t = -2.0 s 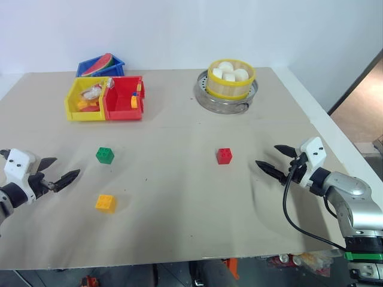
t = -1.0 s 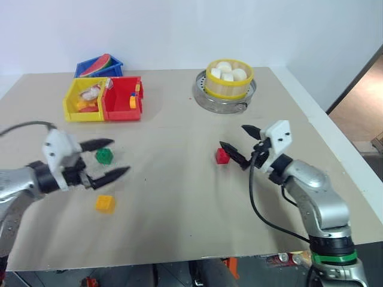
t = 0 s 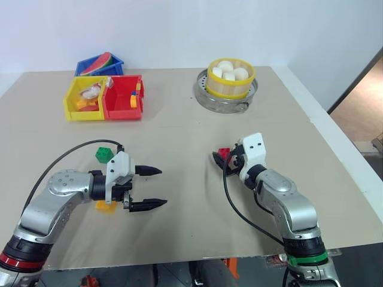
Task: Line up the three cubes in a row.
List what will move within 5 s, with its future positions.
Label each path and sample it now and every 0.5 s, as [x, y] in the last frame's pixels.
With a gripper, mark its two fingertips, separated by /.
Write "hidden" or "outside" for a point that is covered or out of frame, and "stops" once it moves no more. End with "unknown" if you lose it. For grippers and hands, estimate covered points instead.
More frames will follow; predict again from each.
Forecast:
red cube: [224, 156] [225, 153] [209, 160] [197, 178] stops
green cube: [105, 155] [105, 155] [105, 155] [105, 155] [105, 155] [105, 155] [105, 155] [106, 154] [107, 152] [126, 151] [150, 168]
left gripper: [162, 172]/[168, 201] [162, 175]/[168, 204] [154, 182]/[160, 210] [148, 181]/[157, 209] [149, 179]/[158, 207] [120, 147]/[138, 167] [94, 138]/[119, 146] [94, 143]/[117, 148] [99, 146]/[117, 150] [121, 147]/[135, 154] [147, 163]/[158, 174]
right gripper: [232, 146]/[212, 152] [230, 152]/[217, 156] [213, 157]/[203, 168] [200, 171]/[194, 187] [199, 175]/[195, 191] [195, 155]/[196, 181] [195, 148]/[195, 177] [195, 145]/[194, 175] [196, 144]/[194, 173] [197, 143]/[196, 172] [200, 144]/[199, 174]

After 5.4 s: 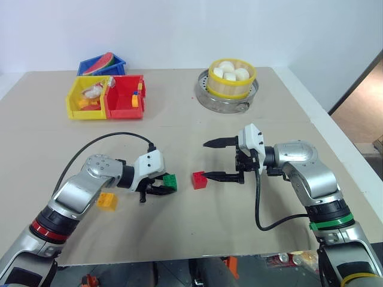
yellow cube: [107, 202] [107, 202] [107, 202] [107, 202] [107, 202] [107, 202] [107, 202] [107, 202] [107, 202] [105, 199] [120, 192]
left gripper: [169, 175]/[177, 190] [172, 178]/[180, 193] [173, 178]/[181, 193] [172, 172]/[181, 196] [158, 155]/[169, 181] [115, 153]/[139, 171] [99, 169]/[128, 178] [96, 185]/[126, 188] [96, 198]/[125, 199] [97, 199]/[117, 199] [114, 192]/[129, 196]
right gripper: [203, 145]/[202, 175] [202, 147]/[202, 178] [202, 149]/[203, 180] [204, 150]/[203, 180] [205, 150]/[205, 179] [204, 150]/[206, 179] [203, 152]/[205, 181] [201, 154]/[205, 183] [198, 155]/[203, 186] stops

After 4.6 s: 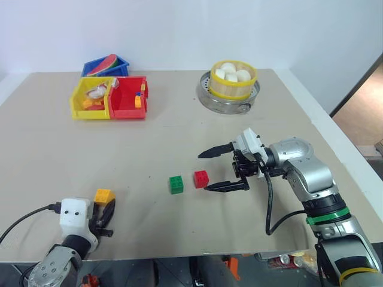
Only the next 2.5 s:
yellow cube: [104, 198] [124, 190] [127, 182] [140, 185] [145, 191] [145, 191]
left gripper: [98, 199]/[115, 199] [118, 191]/[133, 196] [124, 178]/[133, 191] [136, 181]/[144, 194] [141, 186]/[148, 200] [142, 186]/[148, 200]

